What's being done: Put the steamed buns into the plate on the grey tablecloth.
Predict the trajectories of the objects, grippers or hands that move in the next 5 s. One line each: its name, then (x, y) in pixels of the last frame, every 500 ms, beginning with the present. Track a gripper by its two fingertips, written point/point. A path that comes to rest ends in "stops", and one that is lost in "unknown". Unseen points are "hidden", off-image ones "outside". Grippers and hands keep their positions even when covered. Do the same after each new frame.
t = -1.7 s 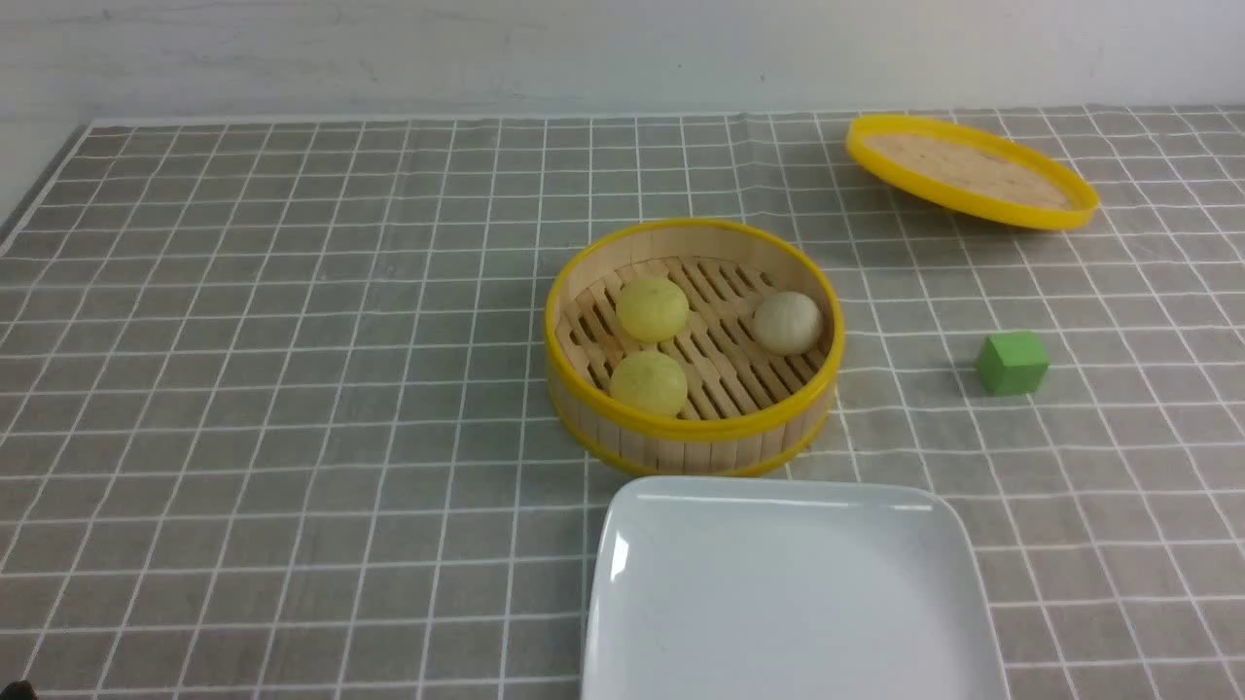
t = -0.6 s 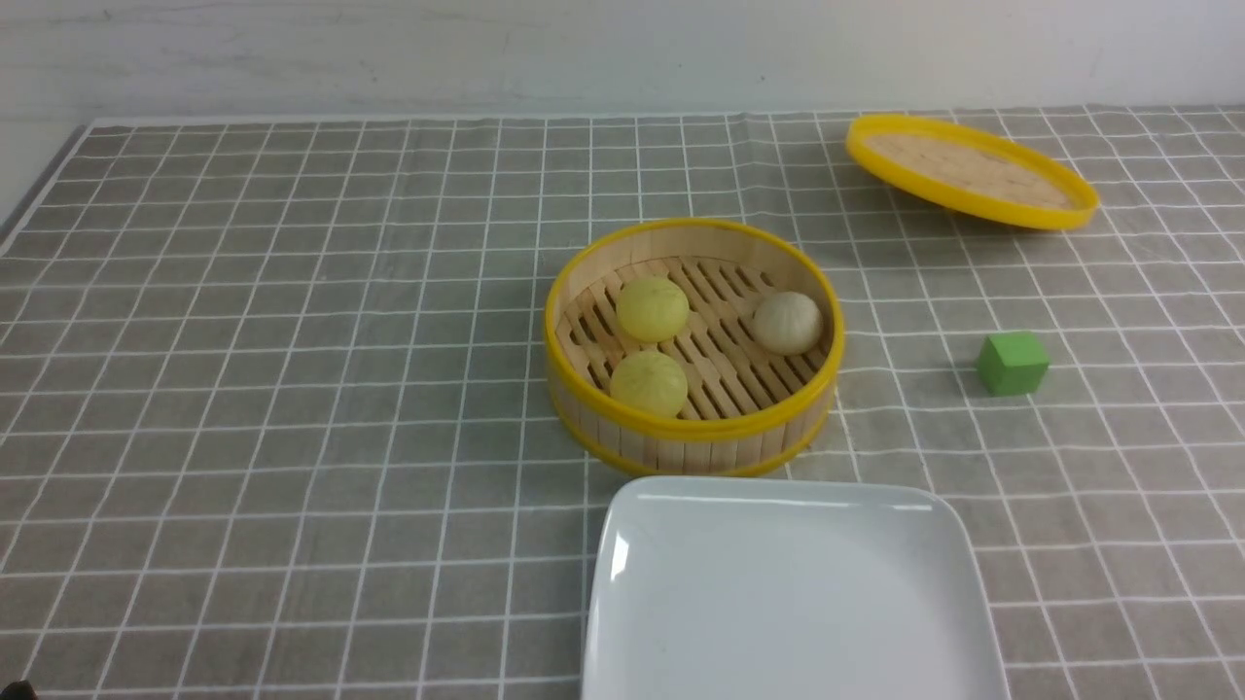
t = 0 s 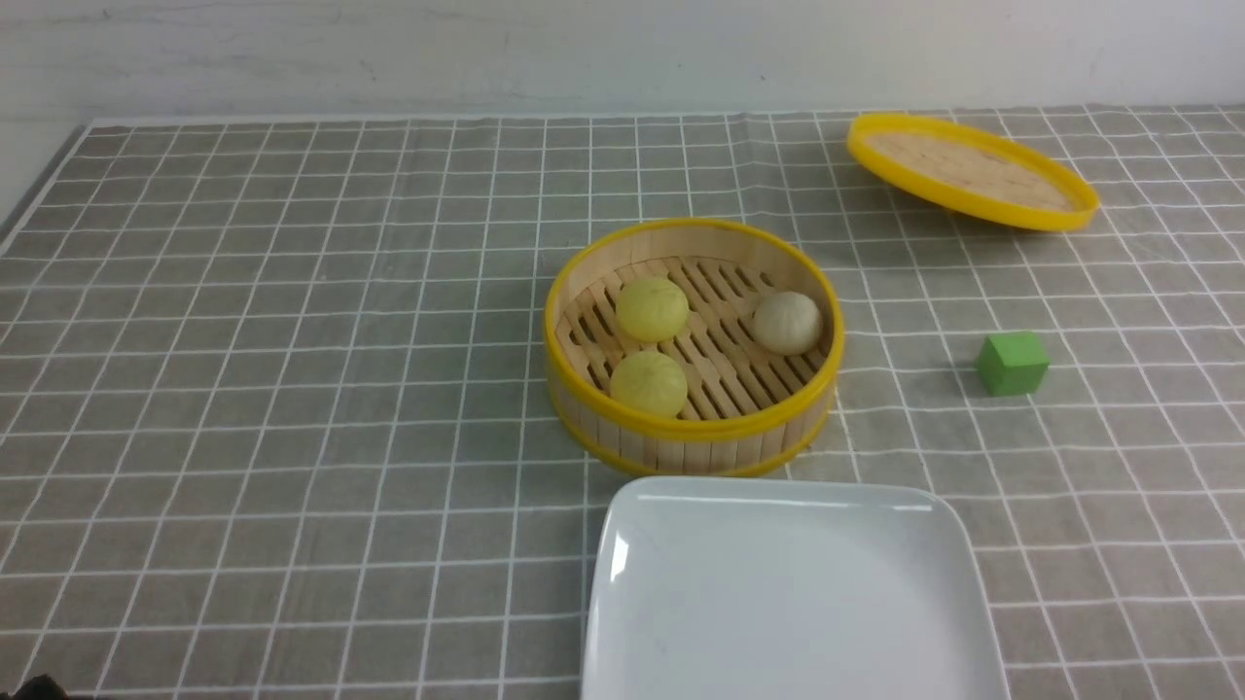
white steamed bun: (788, 321) (788, 321) (788, 321) (788, 321) (788, 321) (788, 314) (788, 296) (822, 297) (878, 492) (878, 626) (868, 634)
robot's left gripper: outside outside/(136, 680) (41, 604)/(53, 581) outside outside outside outside outside outside outside (185, 520)/(212, 507)
robot's right gripper: outside outside outside (1120, 504)/(1125, 505) (797, 339)/(828, 341) (750, 292)/(788, 280) (766, 324)/(789, 314) (813, 169)/(817, 167) (894, 577)/(900, 575) (866, 587)/(922, 566) (1068, 451)/(1069, 450)

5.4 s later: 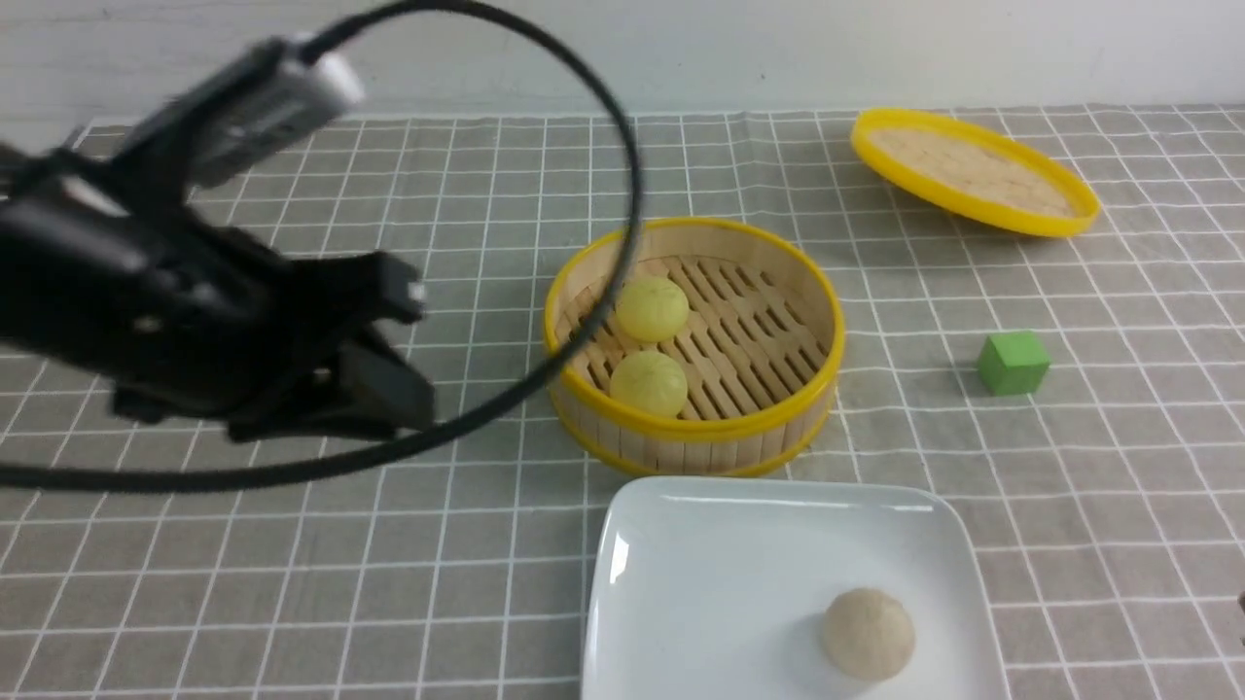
yellow steamed bun: (648, 385) (648, 385) (648, 385) (670, 297) (700, 375) (728, 632) (754, 639) (760, 638) stops
yellow steamed bun: (652, 309) (652, 309) (652, 309) (652, 309) (652, 309) hidden (652, 309) (652, 309) (642, 289) (605, 333) (609, 547)
robot's left gripper: (385, 419)/(415, 409) (647, 347)/(705, 355) (639, 339)/(693, 351) (658, 363)/(672, 367) (706, 240)/(711, 241) (714, 586)/(775, 612) (610, 277)/(698, 290) (618, 267)/(686, 265) (644, 309)/(661, 309) (589, 101)/(593, 101) (670, 599)/(681, 603)

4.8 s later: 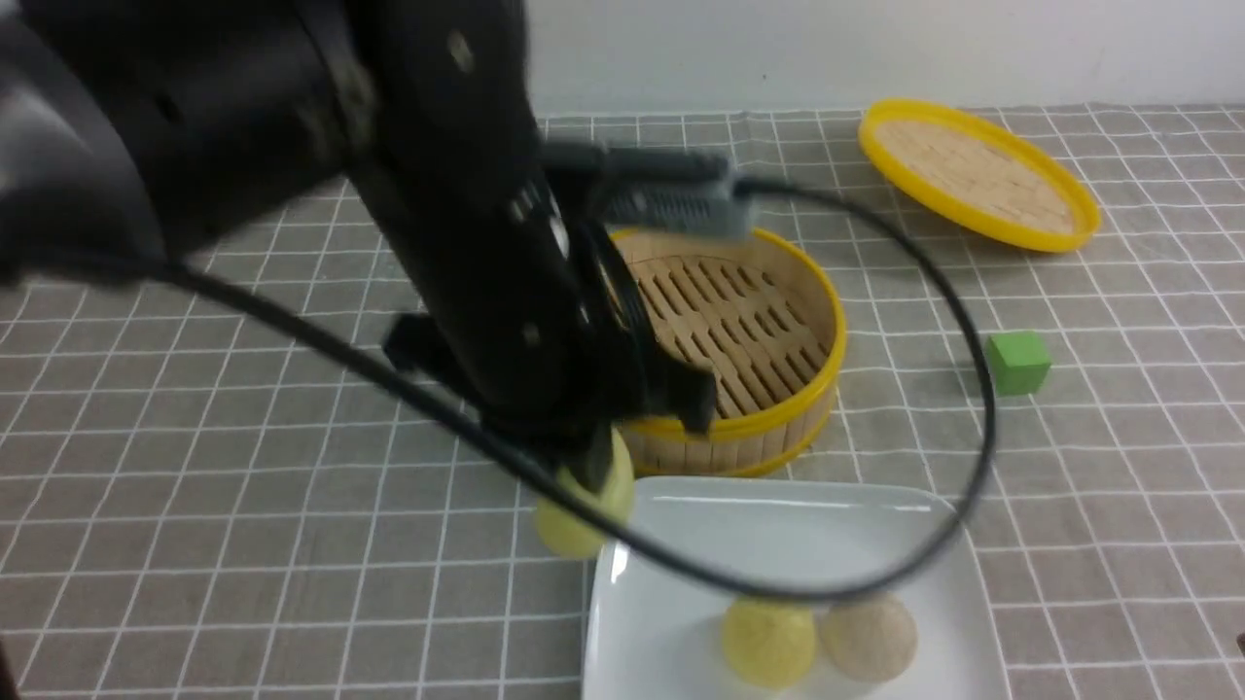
yellow steamed bun: (582, 498) (650, 620) (679, 665) stops
robot's left gripper: (577, 443)/(582, 444) (665, 636)/(717, 654) (663, 546)/(754, 577) (670, 470)/(677, 472) (663, 455)/(663, 456) (658, 453)/(658, 453) (628, 455)/(629, 456) (407, 269)/(411, 271) (247, 373)/(252, 375) (294, 442)/(299, 443) (220, 384)/(225, 386)

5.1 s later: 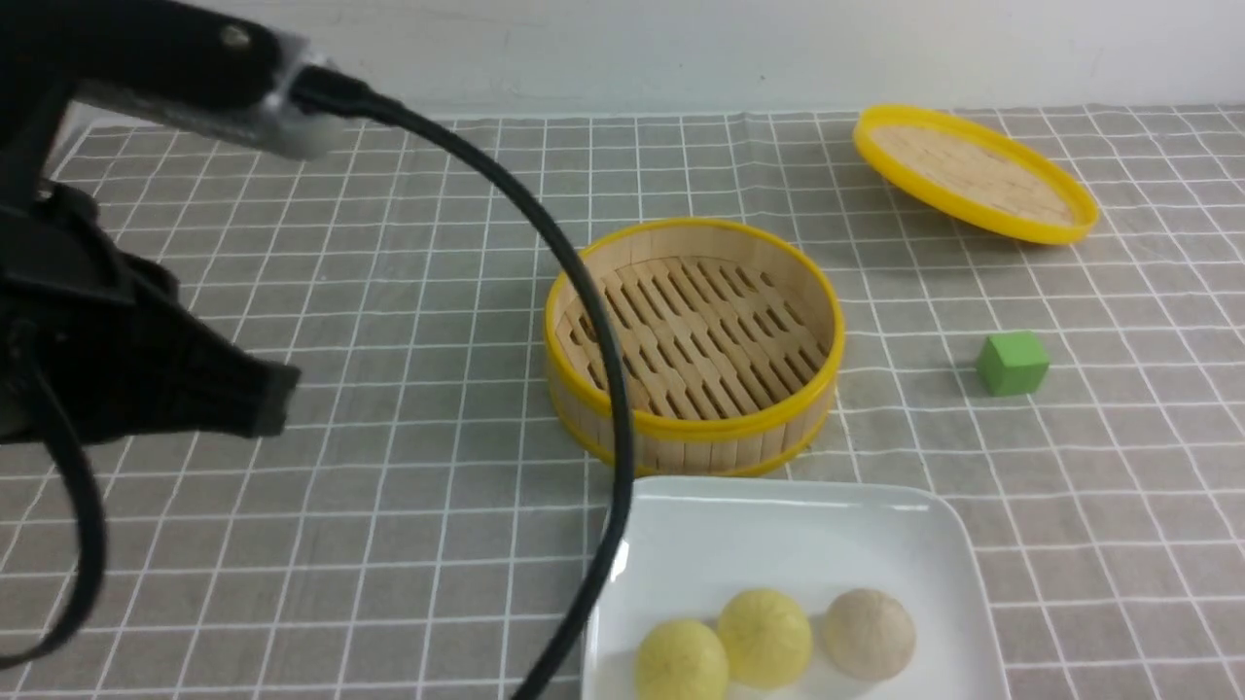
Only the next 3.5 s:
robot's left gripper: (175, 343)/(180, 344) outside (194, 536)/(199, 538) (187, 598)/(194, 600) (156, 686)/(165, 688) outside stops

